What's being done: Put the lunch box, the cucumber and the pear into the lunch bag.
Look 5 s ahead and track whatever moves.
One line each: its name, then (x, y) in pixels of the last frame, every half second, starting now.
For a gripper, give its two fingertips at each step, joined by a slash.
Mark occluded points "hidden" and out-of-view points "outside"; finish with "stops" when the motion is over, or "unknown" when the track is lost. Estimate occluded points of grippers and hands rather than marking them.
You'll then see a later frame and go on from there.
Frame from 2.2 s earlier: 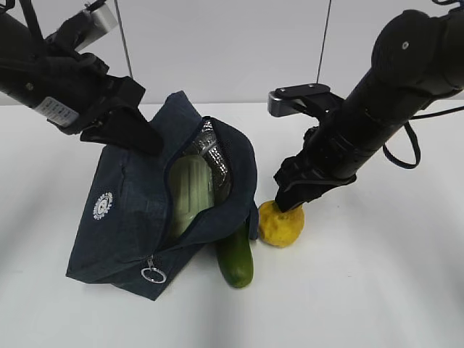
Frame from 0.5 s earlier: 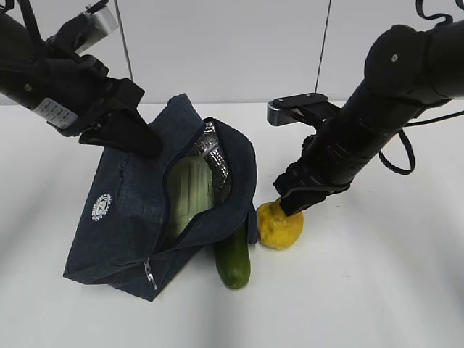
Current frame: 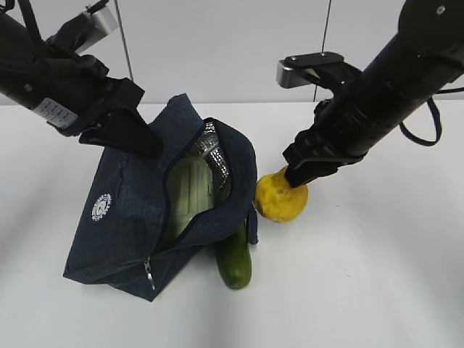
navy lunch bag: (160, 201) (160, 201) (161, 202) (162, 203) (162, 205) (158, 205) (152, 205) (149, 205) (149, 205) (132, 204) (113, 204)
yellow pear: (281, 195) (267, 145) (232, 152) (205, 165) (229, 197) (229, 198) (223, 194) (220, 191) (220, 191) (204, 180) (166, 178)
pale green lunch box: (183, 202) (183, 202) (182, 206) (181, 212) (179, 210) (176, 209) (172, 208) (170, 207) (170, 207) (160, 205) hidden
robot's left gripper: (158, 155)/(158, 155) (158, 155)/(158, 155) (156, 146)/(156, 146) (154, 140)/(154, 140) (151, 142)/(151, 142) (117, 155)/(117, 155) (88, 161)/(88, 161) (83, 163)/(83, 163) (82, 164)/(82, 164) (58, 165)/(58, 165) (29, 164)/(29, 164)
robot's right gripper: (291, 179)/(303, 173) (285, 129)/(299, 125) (234, 120)/(247, 120) (215, 135)/(227, 136) (214, 126)/(236, 125) (267, 142)/(290, 133) (280, 167)/(303, 158) (284, 191)/(306, 183) (268, 197)/(290, 189) (285, 216)/(309, 208) (265, 222)/(289, 217)

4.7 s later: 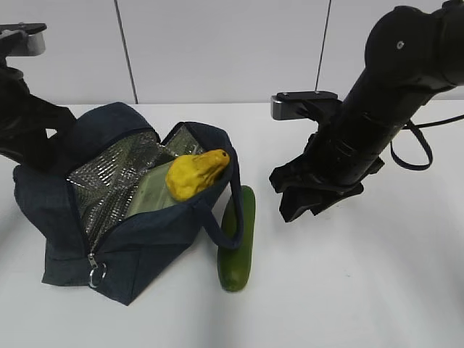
navy lunch bag: (122, 203) (108, 205) (94, 207) (88, 207) stops
yellow pear: (194, 174) (150, 181) (106, 187) (89, 190) stops
green cucumber: (236, 239) (236, 239) (236, 239) (236, 239) (236, 239) (236, 239) (236, 239) (249, 243) (265, 242) (277, 207) (223, 153)
robot's left gripper: (45, 165)/(45, 165) (19, 164)/(19, 164) (9, 181)/(9, 181) (14, 182)/(14, 182) (20, 182)/(20, 182) (24, 181)/(24, 181) (26, 181)/(26, 181) stops
robot's right gripper: (285, 215)/(308, 209) (254, 219)/(277, 214) (248, 208)/(272, 204) (237, 218)/(261, 214) (228, 212)/(257, 209) (224, 220)/(256, 217) (223, 215)/(255, 213) (227, 231)/(258, 228) (243, 238)/(269, 231) (251, 194)/(279, 186) (215, 133)/(245, 132)

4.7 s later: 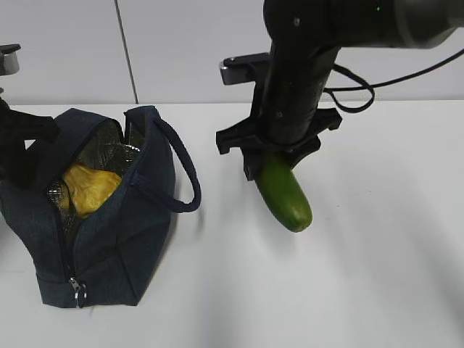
green cucumber: (281, 188) (190, 134) (123, 111) (91, 135) (90, 143) (96, 162) (106, 192) (109, 199) stops
robot's left gripper: (27, 181)/(27, 181) (27, 181)/(28, 181) (28, 181)/(28, 181) (28, 180)/(28, 180) (28, 180)/(28, 180) (28, 180)/(28, 180) (28, 180)/(28, 180) (28, 180)/(28, 180) (28, 180)/(28, 180) (29, 179)/(29, 179) (40, 177)/(40, 177)
robot's right gripper: (252, 172)/(281, 164) (181, 117)/(212, 120) (94, 78)/(124, 95) (74, 107)/(104, 121) (66, 117)/(100, 131) (61, 123)/(102, 138) (73, 91)/(116, 100) (113, 94)/(146, 94) (151, 120)/(174, 118) (145, 138)/(169, 136) (150, 151)/(173, 148)

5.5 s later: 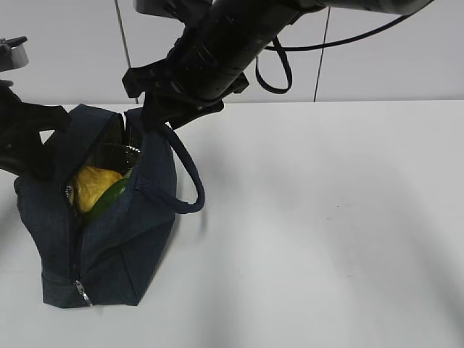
navy lunch bag: (98, 206) (103, 205) (106, 203) (107, 203) (110, 202) (131, 194) (180, 195) (191, 195) (195, 196) (192, 200) (187, 202)
yellow pear: (96, 189) (102, 189) (108, 189) (109, 189) (113, 187) (134, 180) hidden hidden (187, 191) (184, 193) (181, 194)
green cucumber: (109, 199) (111, 199) (114, 199) (115, 199) (119, 198) (142, 189) (185, 182) (194, 182) (199, 198) (197, 207) (191, 206)
pale green lunch box: (117, 213) (120, 212) (123, 209) (125, 208) (128, 207) (149, 199) hidden hidden (212, 203) (206, 205) (200, 206)
robot's left gripper: (48, 175)/(48, 175) (63, 170)/(63, 170) (80, 162)/(80, 162) (82, 161)/(82, 161) (83, 160)/(83, 160) (106, 145)/(106, 145) (152, 141)/(152, 141) (163, 145)/(163, 145) (160, 151)/(161, 151) (157, 154)/(163, 153) (139, 155)/(157, 152)
robot's right gripper: (149, 123)/(173, 120) (158, 138)/(182, 134) (149, 135)/(173, 132) (145, 145)/(170, 142) (157, 145)/(158, 145) (174, 132)/(174, 132) (212, 120)/(212, 120) (219, 115)/(220, 115) (208, 119)/(212, 117) (213, 103)/(232, 95) (247, 24)/(269, 16)

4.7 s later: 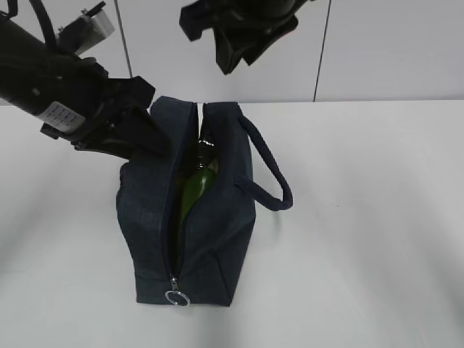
robot's left gripper: (152, 156)/(167, 152) (119, 138)/(138, 137) (79, 158)/(98, 159) (45, 184)/(62, 189) (48, 213)/(64, 220) (68, 199)/(82, 205) (80, 183)/(94, 187) (109, 207)/(123, 211) (108, 219)/(122, 223) (124, 214)/(137, 219) (133, 221)/(146, 225)
robot's right gripper: (227, 61)/(248, 53) (269, 48)/(291, 39) (347, 101)/(367, 90) (389, 175)/(407, 161) (374, 170)/(391, 156) (360, 234)/(374, 215) (318, 292)/(329, 269) (266, 299)/(277, 276) (232, 319)/(242, 296) (222, 318)/(231, 294) (222, 318)/(231, 294)

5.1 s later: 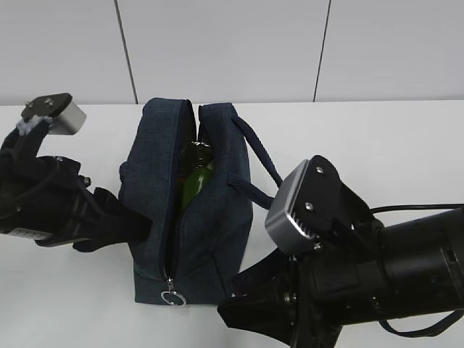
navy lunch bag: (187, 202) (187, 202) (190, 199) (195, 196) (199, 193) (199, 193) (199, 193) (200, 191) (202, 190) (205, 190) (208, 189)
yellow pear: (180, 194) (179, 194) (181, 192) (184, 191) (186, 189) (186, 189) (186, 189) (188, 188) (190, 187) (193, 187) (196, 187)
green cucumber: (191, 205) (189, 205) (193, 203) (197, 201) (201, 199) (201, 199) (201, 199) (203, 198) (205, 197) (207, 197) (210, 197)
pale green lunch box: (197, 206) (197, 206) (202, 205) (207, 204) (212, 202) (212, 202) (212, 202) (214, 200) (217, 199) (220, 199) (223, 199)
robot's left gripper: (136, 227)/(149, 230) (145, 225)/(146, 225) (155, 208)/(155, 208) (159, 202)/(159, 202) (162, 196)/(163, 196) (163, 196)/(163, 196) (163, 196)/(163, 196) (165, 193)/(165, 193) (170, 192)/(170, 192) (174, 189)/(174, 189) (174, 189)/(174, 189)
robot's right gripper: (222, 318)/(231, 294) (218, 324)/(227, 299) (214, 333)/(222, 307) (203, 334)/(211, 310) (202, 333)/(208, 311) (195, 327)/(199, 304) (193, 304)/(197, 284) (191, 307)/(196, 287) (192, 298)/(197, 279) (191, 297)/(196, 278) (192, 287)/(193, 285)

